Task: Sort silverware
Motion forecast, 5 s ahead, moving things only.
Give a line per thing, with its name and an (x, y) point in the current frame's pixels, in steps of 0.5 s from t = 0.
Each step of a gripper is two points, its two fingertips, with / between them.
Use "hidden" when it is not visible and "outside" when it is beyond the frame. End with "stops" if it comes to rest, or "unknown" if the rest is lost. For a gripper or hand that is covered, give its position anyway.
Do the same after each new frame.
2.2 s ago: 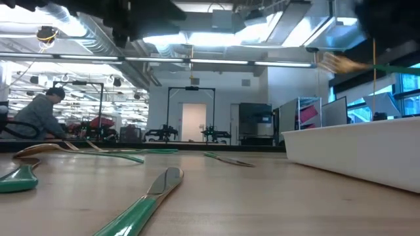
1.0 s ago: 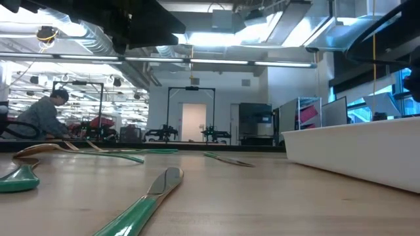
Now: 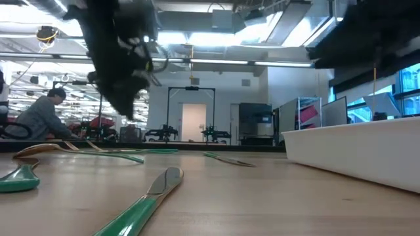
green-handled gold fork: (130, 150) (130, 150) (130, 150) (130, 150) (130, 150) (131, 145) (141, 132) (196, 129) (210, 154) (210, 161) (210, 161)
green-handled gold fork: (107, 150) (106, 150) (106, 150) (106, 150) (106, 150) (109, 150) (115, 150) stops
robot's left gripper: (124, 114)/(131, 118) (81, 125)/(92, 132) (66, 139)/(69, 145) (115, 142)/(119, 144) (129, 150)/(130, 151) (129, 152)/(129, 152) (142, 131)/(142, 131) (195, 110)/(195, 110) (209, 162)/(208, 163) (189, 92)/(183, 91) (120, 94)/(122, 91)
robot's right gripper: (304, 59)/(310, 68) (279, 116)/(287, 118) (271, 113)/(280, 117) (271, 112)/(279, 117) (269, 114)/(278, 119) (274, 120)/(282, 126) (329, 50)/(328, 65) (302, 64)/(304, 75) (267, 90)/(272, 102) (211, 92)/(217, 100) (175, 143)/(187, 142)

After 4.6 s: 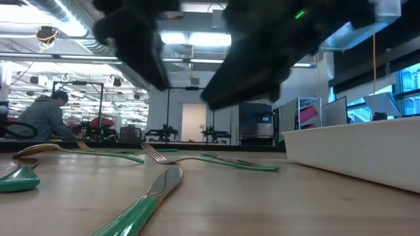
green-handled gold fork: (210, 161) (210, 161) (202, 161) (194, 161) (192, 161) (233, 90) hidden hidden hidden hidden hidden
robot's left gripper: (169, 86)/(165, 88) (117, 100)/(120, 96) (125, 92)/(127, 87) (123, 90)/(124, 85) (124, 90)/(125, 85) (122, 90)/(123, 85) (115, 105)/(116, 102) (125, 99)/(127, 96) (127, 98)/(130, 94) (130, 99)/(134, 95) (123, 118)/(123, 122)
robot's right gripper: (200, 100)/(207, 108) (177, 148)/(187, 147) (179, 163)/(184, 163) (152, 138)/(166, 141) (162, 171)/(166, 170) (196, 95)/(197, 95) (385, 81)/(386, 81) outside outside (361, 106)/(379, 115) (306, 71)/(313, 81)

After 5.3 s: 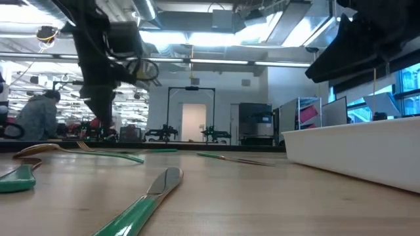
green-handled gold fork: (118, 150) (118, 150) (119, 140) (132, 131) (169, 127) (200, 149) (220, 165) (220, 165) (220, 165) hidden hidden
green-handled gold utensil: (146, 151) (146, 151) (147, 145) (153, 143) (168, 153) stops
robot's left gripper: (110, 121)/(108, 127) (104, 151)/(95, 155) (95, 158)/(94, 158) (99, 111)/(98, 111) (161, 125)/(161, 125) (204, 165)/(204, 166) (196, 104)/(189, 106) (143, 113)/(145, 114) (144, 119)/(146, 119) (143, 119)/(145, 118) (139, 117)/(140, 117)
robot's right gripper: (303, 77)/(310, 82) (304, 81)/(310, 83) (301, 74)/(307, 81) (355, 9)/(343, 38) (332, 1)/(330, 27) (290, 36)/(296, 58) (241, 64)/(246, 88) (170, 123)/(188, 127) (184, 169)/(196, 168) (205, 153)/(205, 153) (336, 93)/(336, 93)

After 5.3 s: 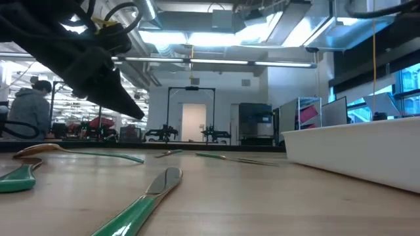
green-handled gold knife: (236, 159) (236, 159) (236, 159) (236, 159) (236, 159) (236, 159) (234, 158) (231, 157) (228, 158) (226, 159) (225, 160)
robot's left gripper: (142, 115)/(143, 115) (148, 110)/(150, 110) (148, 111)/(150, 109) (155, 120)/(161, 118) (209, 103)/(205, 102) (228, 154)/(219, 157) (209, 175)/(206, 175) (213, 174)/(213, 174) (220, 151)/(220, 150) (212, 157)/(214, 162) (193, 181)/(199, 183)
robot's right gripper: outside (402, 153)/(402, 153) (365, 116)/(380, 116) (271, 52)/(284, 61) (259, 61)/(271, 66) (260, 65)/(272, 70) (262, 69)/(273, 75) (296, 49)/(304, 60) (300, 62)/(308, 71) (300, 62)/(308, 71) (297, 57)/(306, 67)

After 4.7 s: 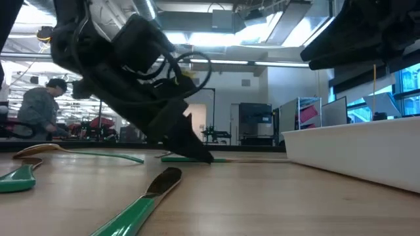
green-handled gold knife: (225, 160) (225, 160) (215, 159) (198, 159) (197, 157) (194, 157) (176, 155) (175, 157) (171, 157) (168, 157) (165, 158)
robot's left gripper: (199, 164)/(205, 167) (194, 182)/(197, 183) (193, 178)/(193, 178) (187, 141)/(187, 141) (192, 168)/(196, 172) (188, 174)/(189, 174) (178, 149)/(178, 149) (171, 149)/(171, 149) (146, 169)/(147, 170) (147, 169)/(147, 169) (146, 164)/(146, 164)
robot's right gripper: (299, 59)/(306, 68) (297, 57)/(305, 66) (296, 56)/(304, 66) (297, 57)/(305, 67) (296, 56)/(304, 65) (298, 57)/(305, 66) (296, 45)/(303, 55) (298, 48)/(304, 57) (297, 47)/(303, 56) (284, 69)/(290, 79) (221, 104)/(225, 108)

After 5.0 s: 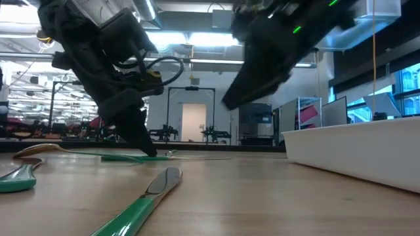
green-handled gold knife: (165, 158) (161, 158) (157, 157) (160, 157) (162, 158) (159, 158) (157, 158) (154, 158) (150, 158) stops
robot's left gripper: (146, 164)/(146, 164) (146, 162)/(146, 162) (144, 156)/(144, 156) (145, 146)/(145, 146) (146, 147)/(143, 153) (132, 168)/(128, 173) (129, 172)/(128, 173) (128, 160)/(128, 160) (134, 141)/(134, 141) (156, 143)/(155, 144) (182, 162)/(179, 170)
robot's right gripper: (221, 104)/(225, 108) (211, 133)/(213, 141) (209, 156)/(208, 160) (209, 176)/(208, 174) (212, 181)/(211, 180) (212, 181)/(212, 181) (200, 156)/(200, 155) (205, 139)/(209, 141) (205, 158)/(210, 170) (201, 157)/(206, 169) (201, 157)/(207, 170)

